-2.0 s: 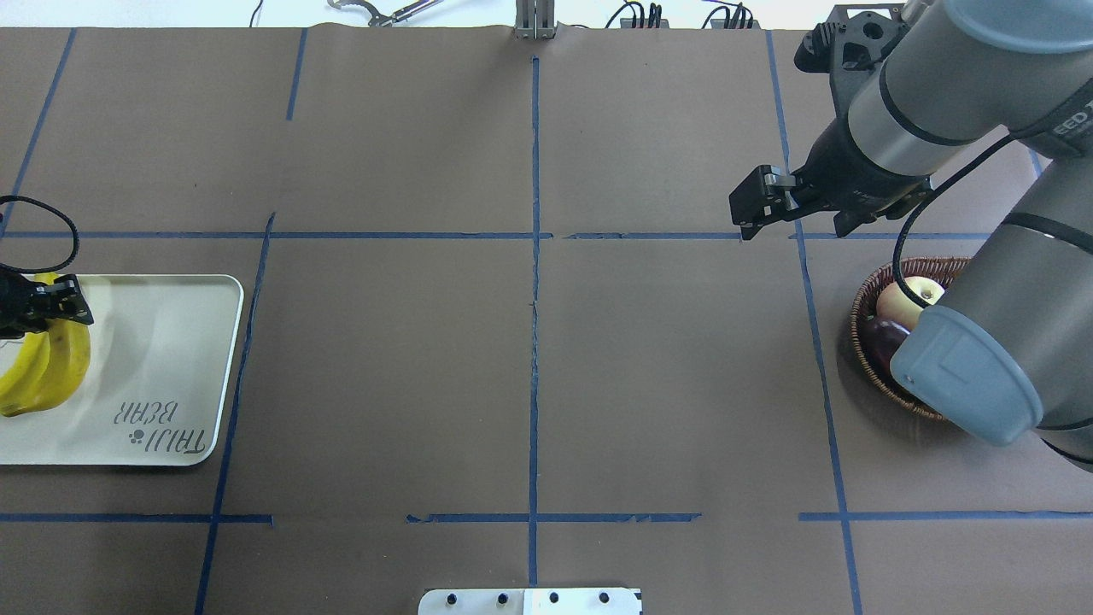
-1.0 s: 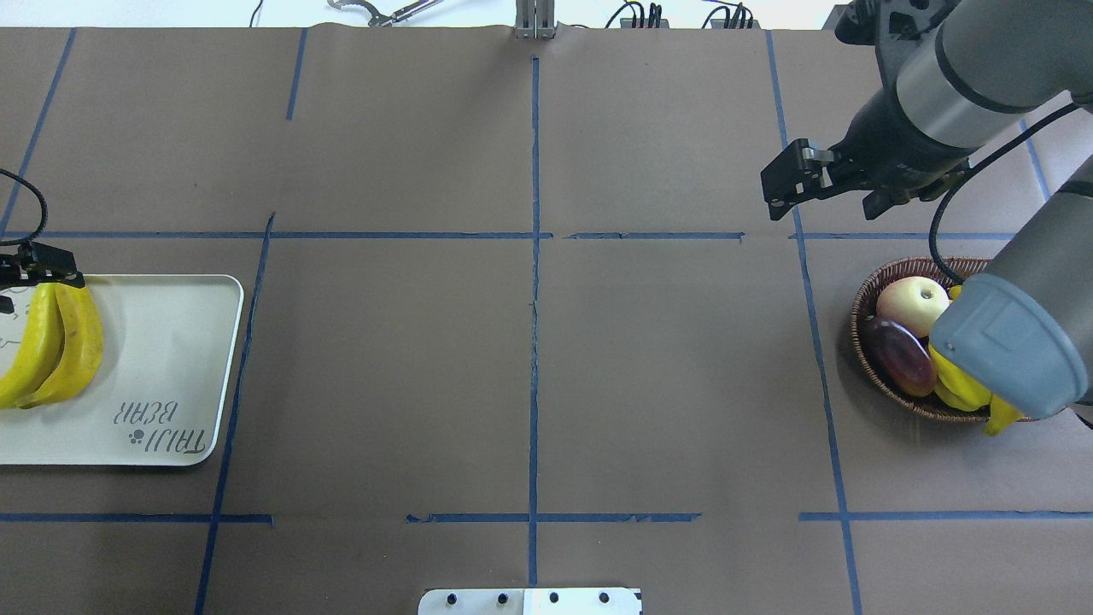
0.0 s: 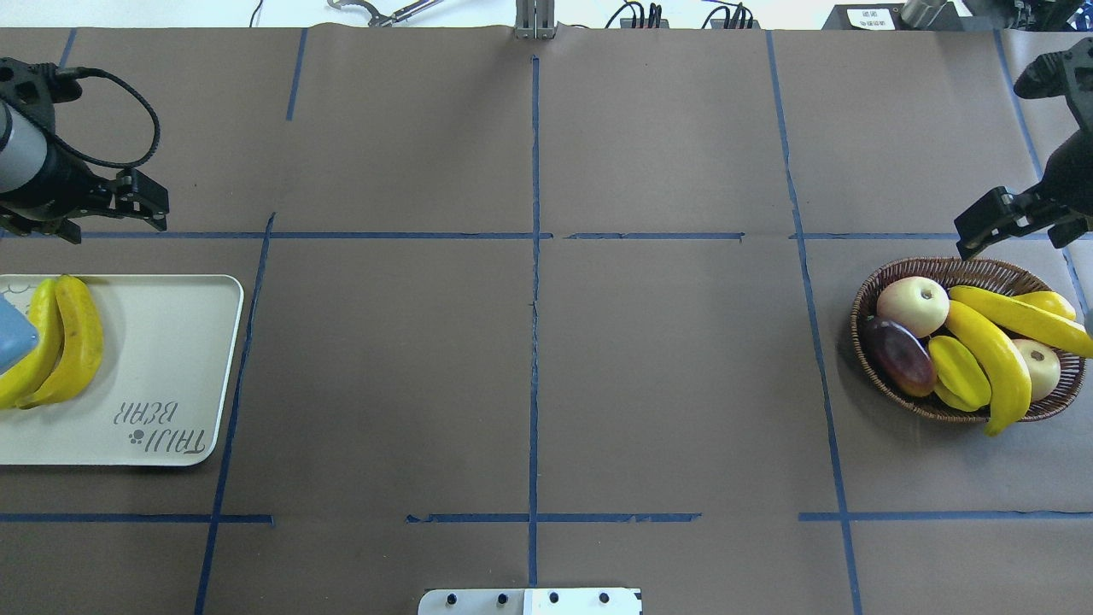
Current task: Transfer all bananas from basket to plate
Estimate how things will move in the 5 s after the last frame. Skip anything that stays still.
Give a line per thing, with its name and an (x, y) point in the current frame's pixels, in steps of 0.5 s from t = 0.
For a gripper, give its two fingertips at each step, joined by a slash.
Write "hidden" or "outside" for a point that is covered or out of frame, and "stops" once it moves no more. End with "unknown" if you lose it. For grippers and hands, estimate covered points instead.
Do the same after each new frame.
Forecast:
robot's left gripper: (78, 234)/(158, 223) (147, 251)/(224, 239) (167, 251)/(243, 239) stops
robot's right gripper: (963, 254)/(1048, 243) (991, 301)/(1074, 293) (982, 317)/(1060, 309) (991, 332)/(1062, 323) (981, 349)/(1048, 342) (969, 368)/(1035, 362) (971, 371)/(1032, 366) (978, 374)/(1027, 370) (981, 375)/(1025, 372) (986, 373)/(1016, 371) (996, 372)/(1027, 370)

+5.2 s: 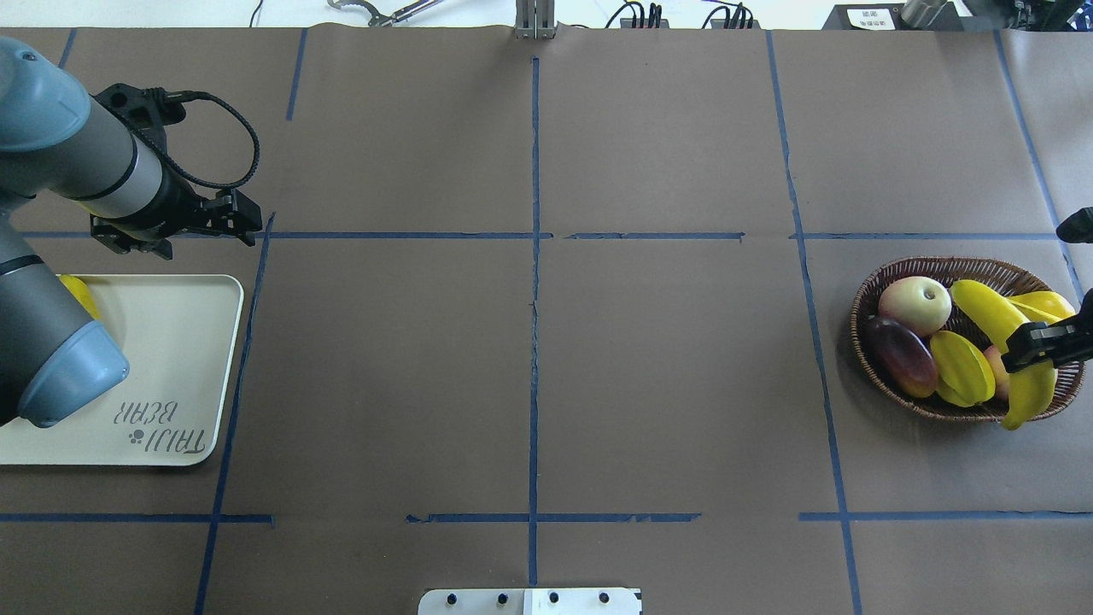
yellow banana: (1014, 347) (995, 285) (863, 263) (759, 270) (705, 302) (656, 328) (639, 322) (622, 315) (606, 316) (597, 320) (594, 323)
robot's left gripper: (173, 251)/(248, 239) (190, 246)/(265, 234) (289, 243)/(357, 221) (375, 226)/(424, 177) (429, 230)/(466, 167) (476, 252)/(512, 189) (516, 276)/(552, 212) (545, 270)/(581, 203) (554, 276)/(590, 210) (562, 290)/(599, 226) (582, 278)/(601, 248)
robot's right gripper: (1007, 363)/(1040, 361) (994, 304)/(1027, 301) (844, 259)/(877, 257) (740, 285)/(774, 285) (687, 322)/(722, 320) (643, 349)/(679, 346) (621, 332)/(657, 330) (605, 332)/(642, 330) (588, 338)/(625, 335) stops

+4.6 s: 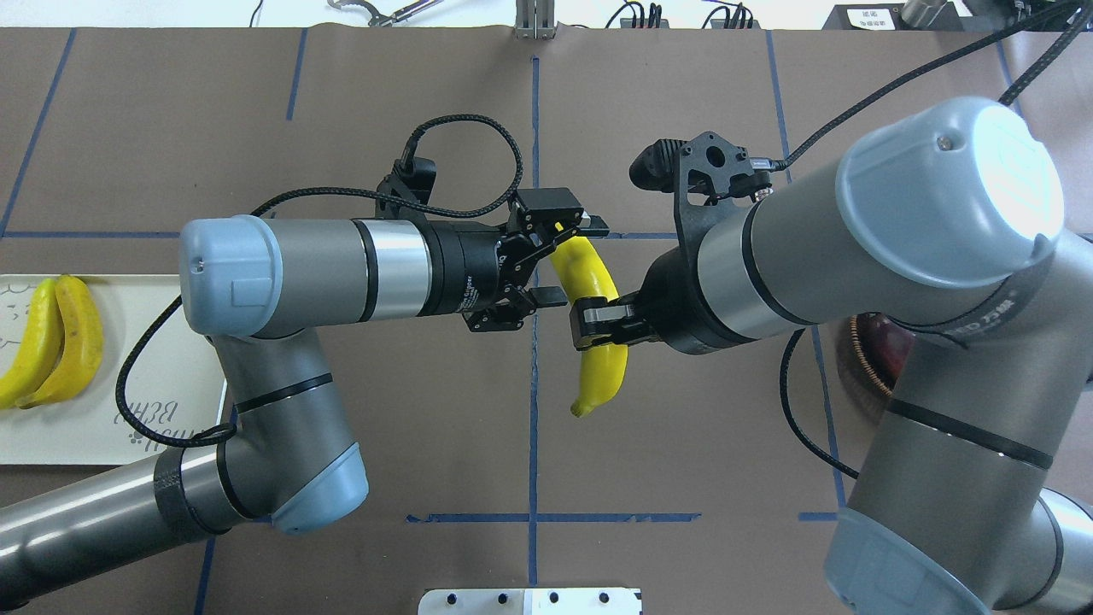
yellow banana: (594, 321) (594, 324) (594, 327) (571, 313) (445, 281) (331, 296) (222, 325) (134, 345) (123, 341) (131, 340) (131, 340)
robot's left gripper: (565, 291)/(602, 229) (582, 278)/(599, 250) (580, 279)/(597, 252) (563, 265)/(581, 239) (448, 237)/(468, 215) (312, 229)/(333, 211) (177, 289)/(202, 277) (131, 310)/(158, 299) (113, 304)/(141, 294) (102, 303)/(151, 287) (89, 303)/(158, 284)
robot's right gripper: (580, 338)/(617, 335) (579, 339)/(617, 336) (566, 339)/(639, 334) (573, 333)/(659, 330) (622, 315)/(707, 317) (653, 316)/(736, 319) (669, 319)/(751, 322) (677, 316)/(759, 320) (679, 314)/(761, 318) (684, 308)/(766, 313) (741, 289)/(823, 292)

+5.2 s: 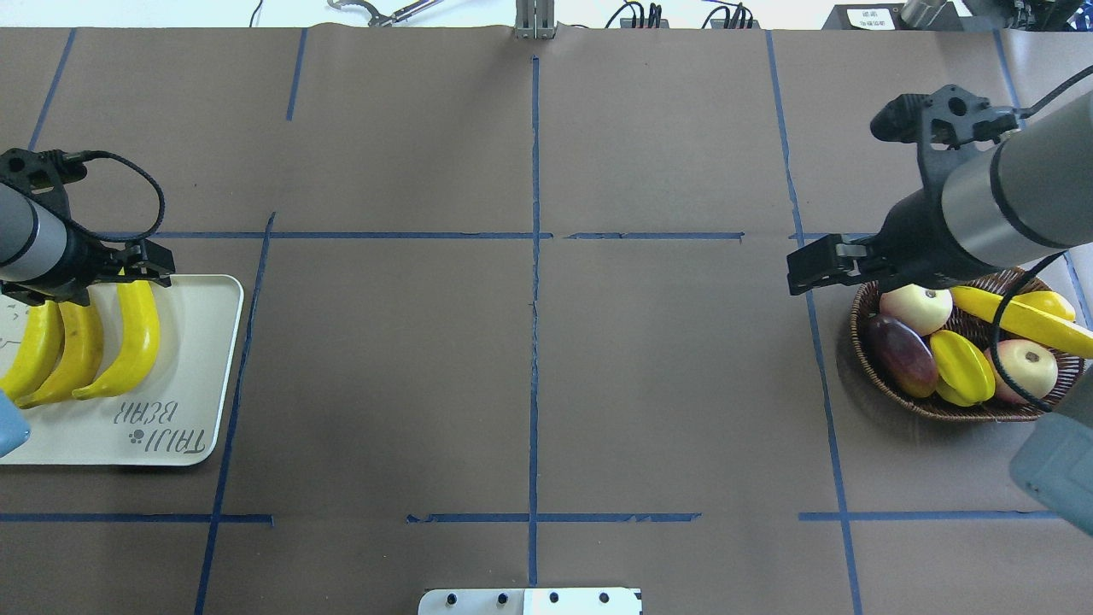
yellow banana: (1026, 321) (1026, 321) (1026, 321) (1026, 321) (1026, 321) (1026, 321) (1026, 321) (1026, 320) (1025, 316) (1029, 308) (1036, 297)
robot's left gripper: (91, 296)/(166, 278) (184, 276)/(262, 257) (264, 283)/(339, 260) (293, 281)/(367, 256) stops
robot's right gripper: (798, 285)/(879, 282) (940, 272)/(1017, 247) (1015, 261)/(1078, 218) (1045, 288)/(1091, 245) (1063, 319)/outside (1077, 322)/outside (1063, 341)/outside (1059, 361)/(1091, 315) (1058, 363)/(1086, 323) (1060, 352)/(1074, 331) (1064, 350)/(1078, 330)

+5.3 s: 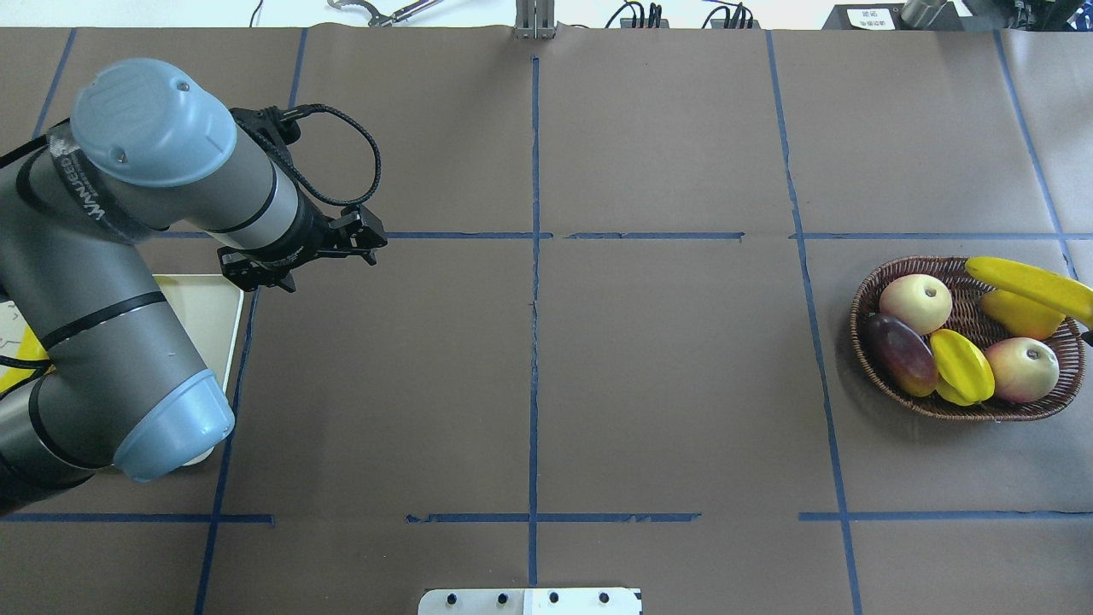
yellow banana: (1042, 289) (1036, 243) (954, 189) (854, 179) (745, 218) (667, 239) (629, 246) (615, 260) (602, 274) (601, 282) (602, 285)
robot's left gripper: (295, 283)/(368, 258) (301, 282)/(374, 258) (337, 273)/(407, 242) (408, 262)/(465, 214) (470, 244)/(512, 181) (520, 252)/(559, 184) (540, 249)/(579, 182) (544, 249)/(584, 183) (553, 259)/(594, 193) (561, 266)/(600, 201) (576, 251)/(593, 222)
robot's right gripper: (1085, 339)/outside (1083, 300)/outside (982, 225)/(1001, 216) (844, 229)/(866, 227) (747, 280)/(771, 277) (658, 293)/(684, 290) (612, 316)/(640, 314) (601, 332)/(629, 329) (595, 336)/(624, 333) stops

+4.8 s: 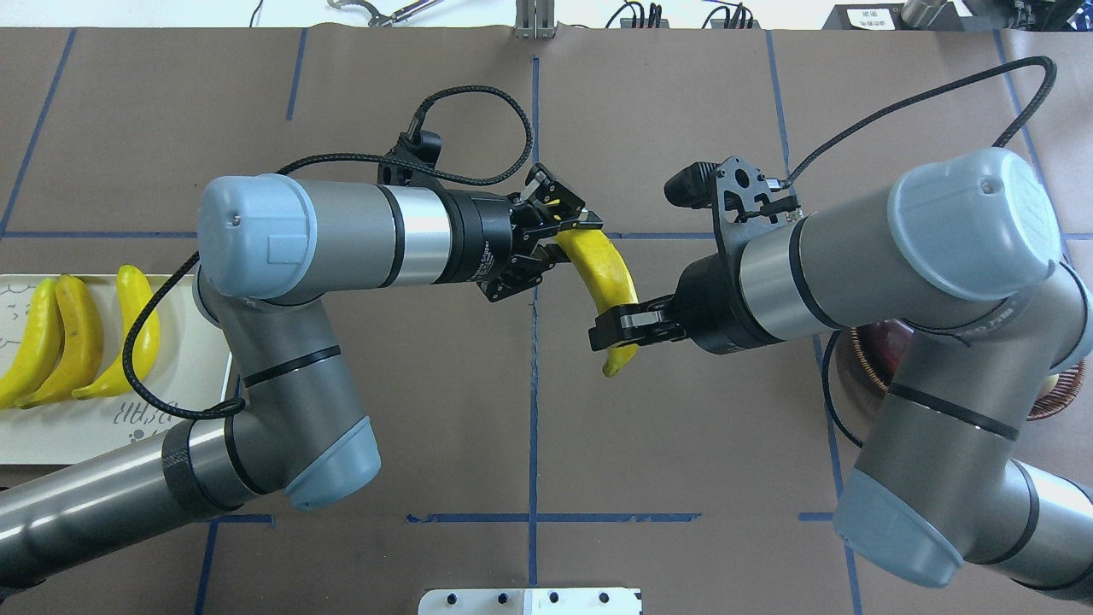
yellow banana: (603, 285) (601, 285) (594, 280) (517, 284) (385, 298) (258, 310) (186, 339) (168, 350) (176, 349) stops
robot's left gripper: (572, 256)/(597, 215) (576, 250)/(592, 222) (568, 245)/(585, 217) (496, 244)/(518, 221) (367, 258)/(396, 243) (244, 262)/(274, 250) (165, 297)/(197, 287) (151, 312)/(181, 303) (145, 311)/(190, 300) (122, 298)/(196, 282) (40, 244)/(122, 242)
robot's right gripper: (593, 339)/(621, 335) (586, 339)/(634, 333) (589, 340)/(659, 331) (628, 329)/(703, 325) (689, 307)/(762, 304) (777, 293)/(849, 287) (821, 288)/(893, 280) (824, 286)/(897, 279) (824, 285)/(897, 278) (838, 280)/(911, 272) (950, 248)/(1022, 232)

